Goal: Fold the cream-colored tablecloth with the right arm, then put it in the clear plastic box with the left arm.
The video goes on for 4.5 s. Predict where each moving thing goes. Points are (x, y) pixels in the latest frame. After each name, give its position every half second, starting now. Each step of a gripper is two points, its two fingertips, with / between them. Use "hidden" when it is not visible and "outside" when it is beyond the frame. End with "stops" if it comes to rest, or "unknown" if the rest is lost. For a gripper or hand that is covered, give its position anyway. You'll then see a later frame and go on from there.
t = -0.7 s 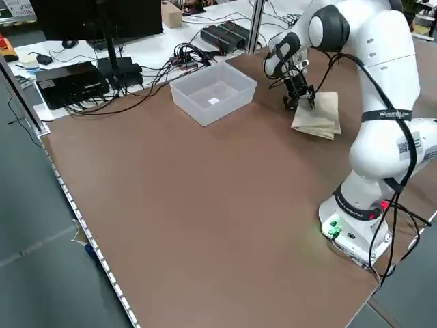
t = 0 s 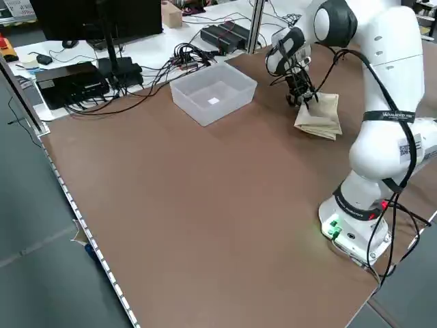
cream folded tablecloth: (319, 116) (299, 103) (280, 89) (255, 77) (232, 73) (223, 79) (215, 84) (210, 87) stops
black robot gripper: (303, 109)/(308, 109) (288, 91)/(293, 91) (274, 73)/(279, 73) (253, 59)/(257, 60) (230, 55)/(238, 56) (221, 57)/(234, 57) (211, 60)/(231, 58) (205, 61)/(229, 58) outside outside

